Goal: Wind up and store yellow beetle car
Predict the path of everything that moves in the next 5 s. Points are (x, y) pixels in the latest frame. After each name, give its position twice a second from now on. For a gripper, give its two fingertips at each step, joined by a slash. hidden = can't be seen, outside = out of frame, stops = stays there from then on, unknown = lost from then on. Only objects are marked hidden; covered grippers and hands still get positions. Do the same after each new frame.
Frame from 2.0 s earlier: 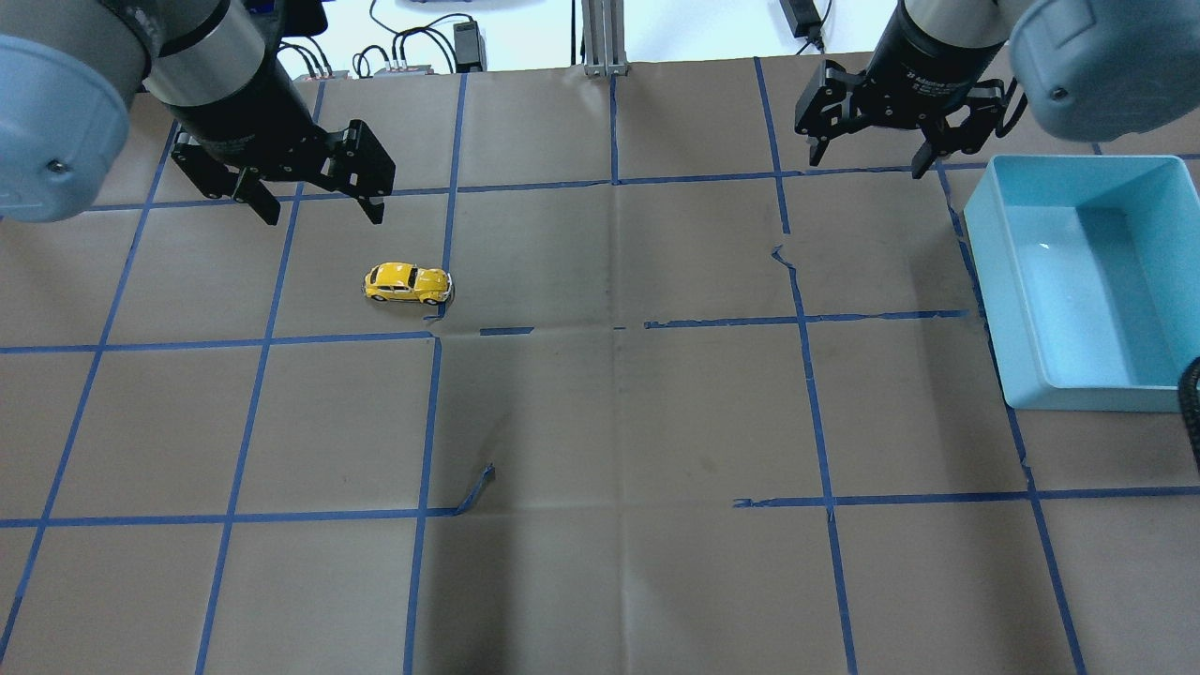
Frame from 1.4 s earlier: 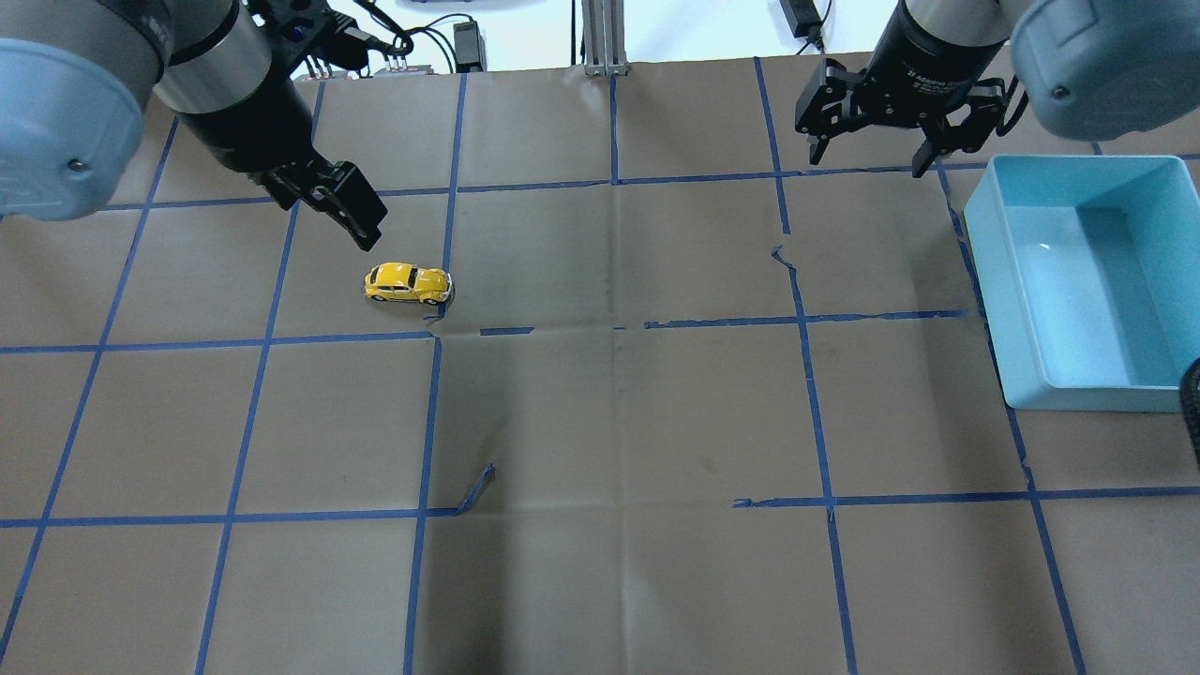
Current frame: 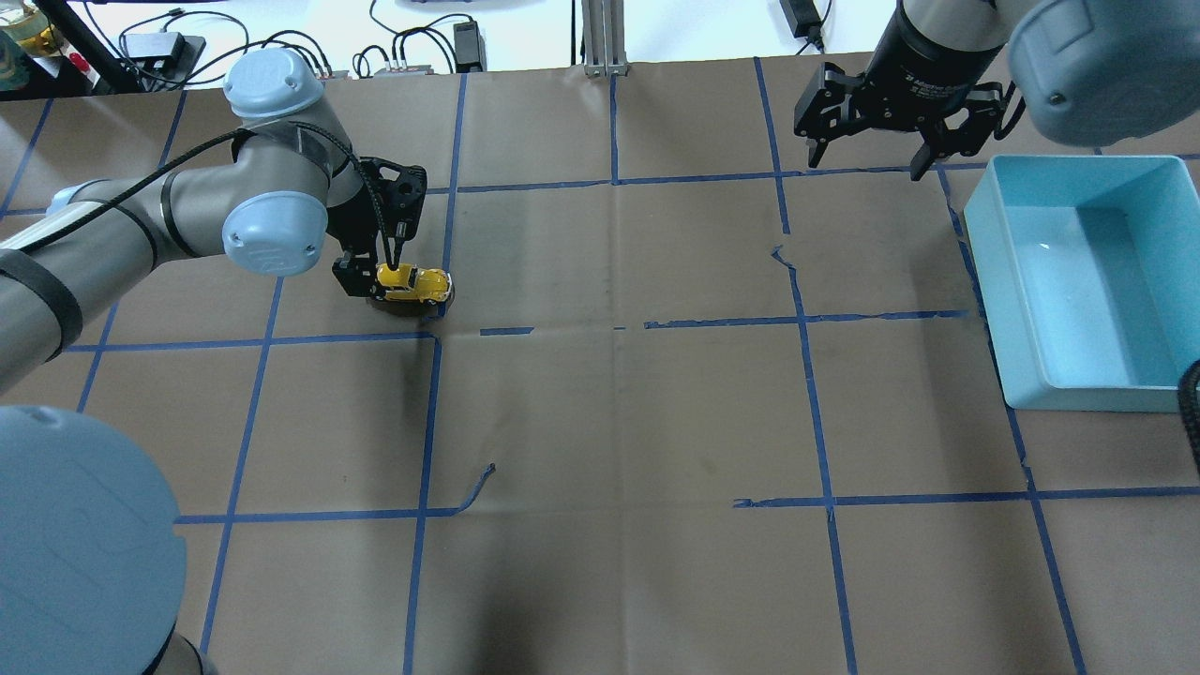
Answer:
yellow toy beetle car: (409, 283) (410, 281) (413, 279) (423, 276) (435, 275) (445, 278) (444, 280) (439, 282) (433, 283) (425, 282) (419, 283)
robot's left gripper: (391, 238)/(379, 291) (399, 244)/(389, 293) (400, 257)/(394, 288) (399, 249)/(395, 276) (426, 259)/(423, 286) (432, 262)/(428, 288) (433, 266)/(429, 292) (434, 268)/(430, 294) (421, 267)/(418, 292) (412, 266)/(410, 291) (407, 267)/(404, 293)
robot's right gripper: (817, 160)/(909, 173) (817, 160)/(909, 173) (813, 162)/(905, 175) (811, 163)/(903, 177) (815, 166)/(907, 179) (823, 180)/(917, 192) stops

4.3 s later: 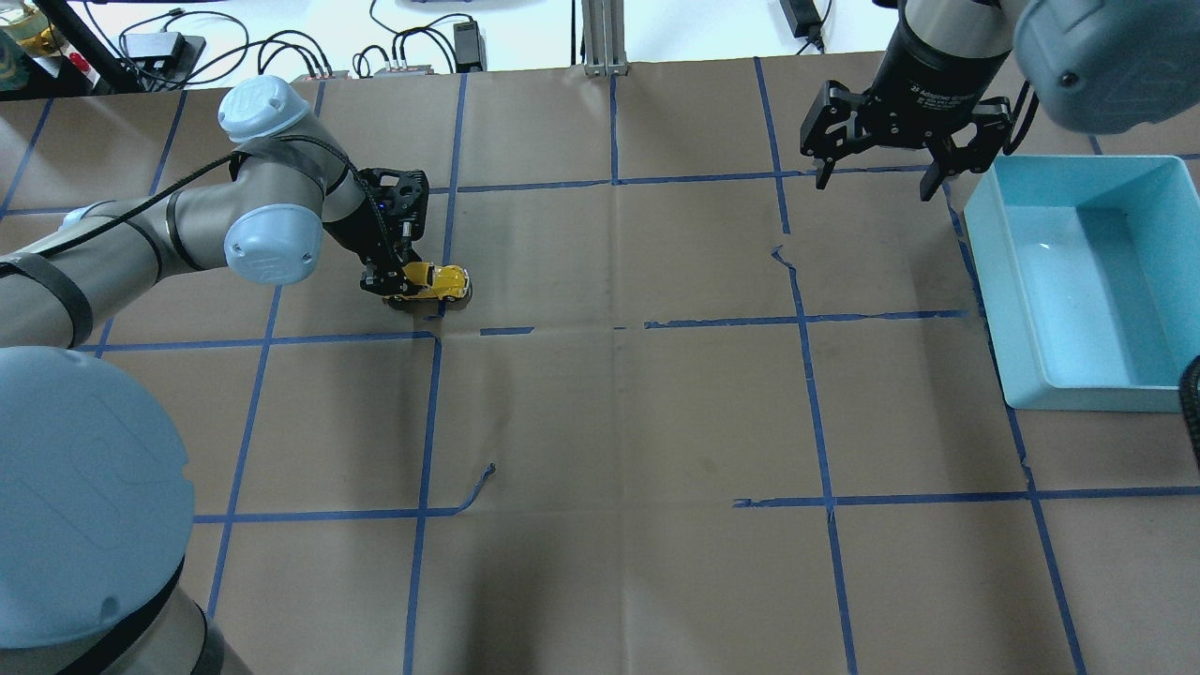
yellow toy beetle car: (428, 281) (422, 282) (418, 283) (405, 283) (396, 283) (387, 283) (377, 283) (373, 283) (366, 283) (358, 283) (352, 283)
robot's left gripper: (415, 266)/(412, 292) (409, 266)/(406, 292) (406, 268)/(403, 293) (394, 270)/(392, 295) (384, 271)/(382, 296) (380, 268)/(377, 294) (365, 268)/(362, 294) (363, 268)/(361, 293) (353, 268)/(351, 294) (347, 268)/(344, 294) (345, 268)/(341, 294)
robot's right gripper: (824, 183)/(919, 194) (824, 182)/(919, 193) (824, 181)/(919, 192) (824, 182)/(919, 193) (824, 180)/(919, 191) (824, 178)/(919, 189) (825, 176)/(920, 187) (827, 173)/(922, 183) (830, 170)/(925, 180) (832, 162)/(927, 173) (832, 160)/(927, 170)

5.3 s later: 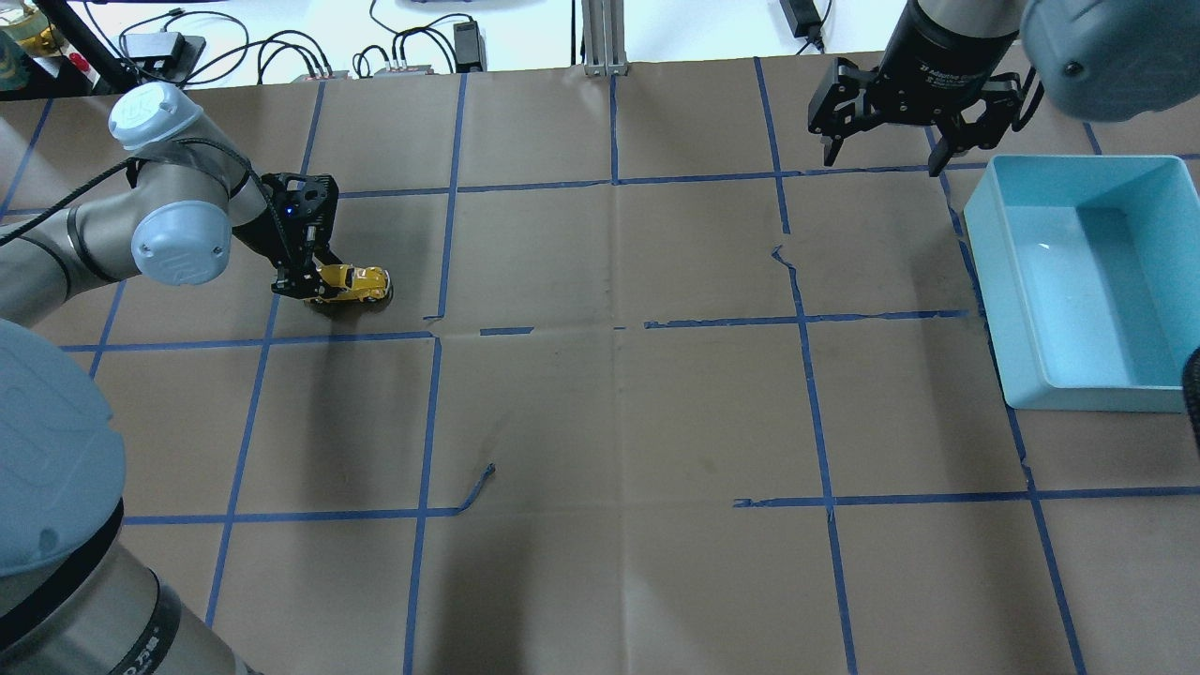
yellow toy beetle car: (347, 283) (336, 284) (329, 285) (324, 285) (320, 286) (316, 287) (311, 287) (311, 287) (307, 287) stops
robot's left gripper: (336, 270)/(333, 295) (321, 270)/(317, 296) (319, 270)/(314, 296) (313, 271)/(308, 297) (311, 271)/(306, 297) (303, 272)/(298, 298) (299, 273)/(294, 299) (298, 273)/(293, 299) (297, 272)/(291, 298) stops

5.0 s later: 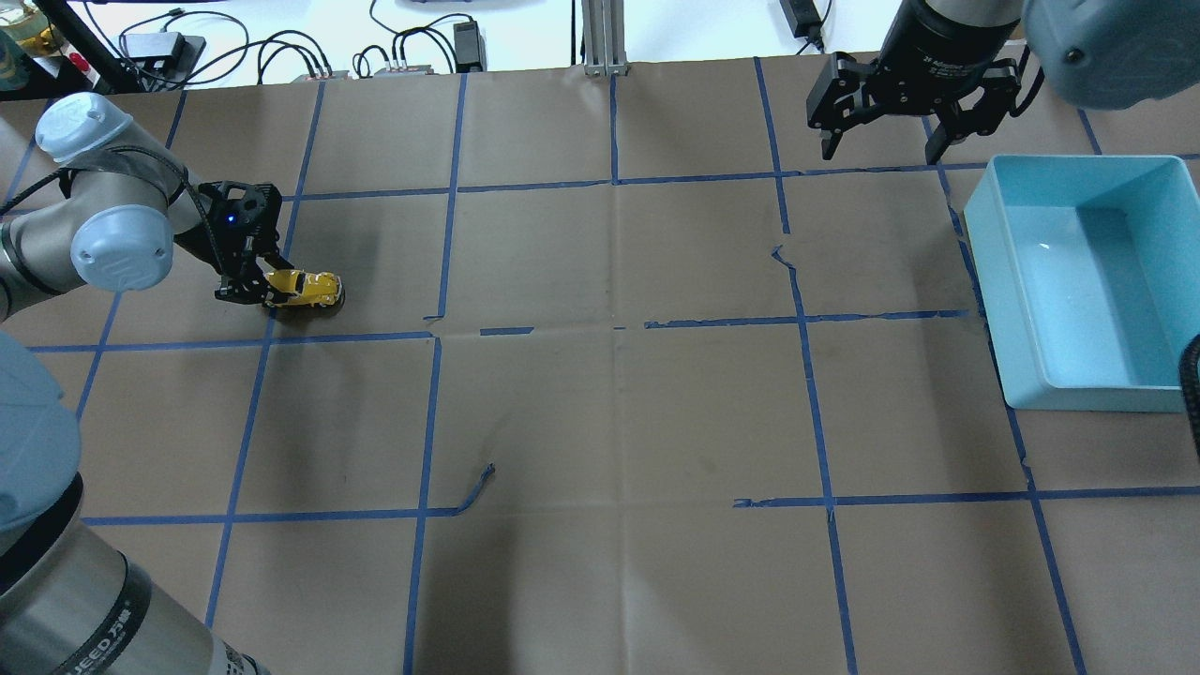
yellow toy beetle car: (300, 289) (306, 289) (375, 290) (536, 288) (795, 281) (916, 276) (927, 276) stops
robot's left gripper: (289, 275)/(283, 301) (288, 272)/(282, 304) (296, 256)/(289, 309) (324, 232)/(347, 283) (314, 208)/(379, 244) (280, 192)/(368, 202) stops
robot's right gripper: (830, 153)/(925, 158) (831, 150)/(926, 155) (832, 145)/(927, 151) (830, 154)/(925, 156) (831, 167)/(917, 143) (848, 181)/(911, 131) (889, 208)/(913, 145) (931, 221)/(935, 156) (931, 246)/(931, 184) (928, 268)/(924, 209) (936, 293)/(930, 236)

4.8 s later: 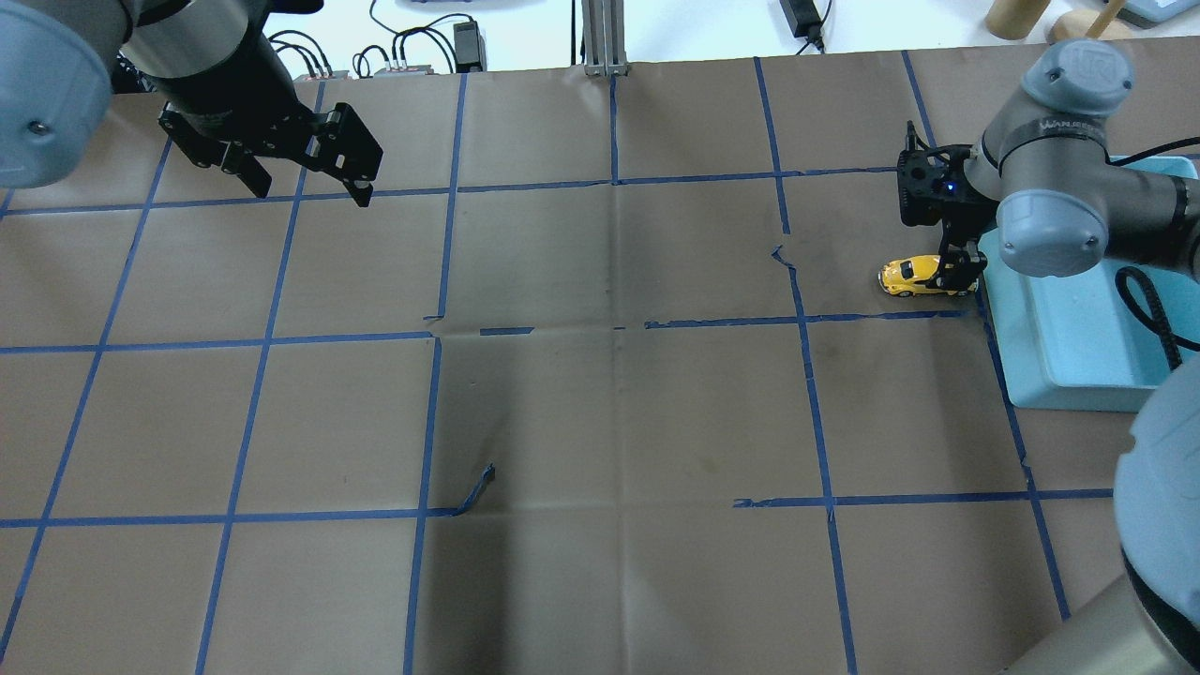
yellow toy beetle car: (928, 276) (928, 276) (928, 277) (930, 281) (932, 265) (932, 221) (1013, 187) (1105, 154) (1157, 151) (1156, 180) (1152, 219)
robot's right gripper: (933, 285)/(927, 227) (946, 306)/(938, 248) (945, 308)/(939, 253) (939, 298)/(937, 262) (939, 280)/(940, 250) (936, 237)/(940, 207) (987, 173)/(999, 144) (1098, 153)/(1126, 132) (1152, 149)/(1190, 135) (1145, 166)/(1191, 166) (1137, 213)/(1181, 218)

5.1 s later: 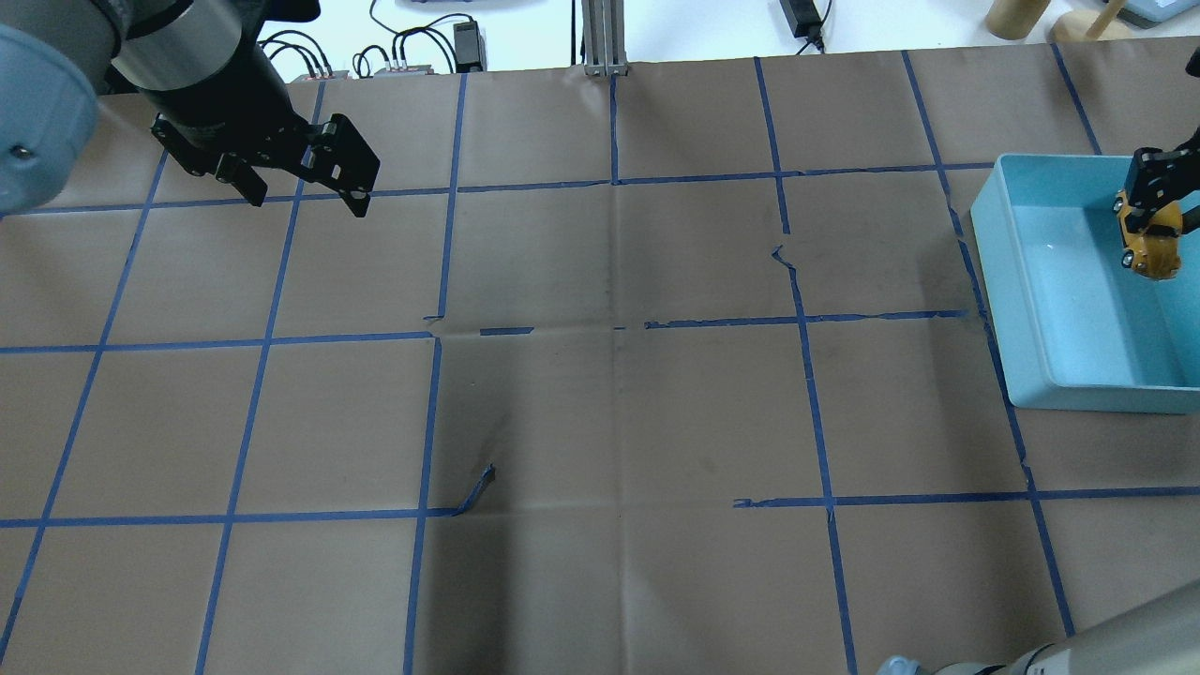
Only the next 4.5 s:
yellow toy beetle car: (1149, 234) (1119, 268) (1093, 289) (1077, 314) (1065, 329) stops
robot's right gripper: (1134, 226)/(1176, 230) (1107, 263)/(1146, 262) (1083, 286)/(1119, 285) (1081, 308)/(1116, 307) (1083, 302)/(1151, 301) (1116, 262)/(1198, 262) (1107, 174)/outside (936, 147)/(1037, 163) (880, 160)/(977, 175) (809, 173)/(902, 184)

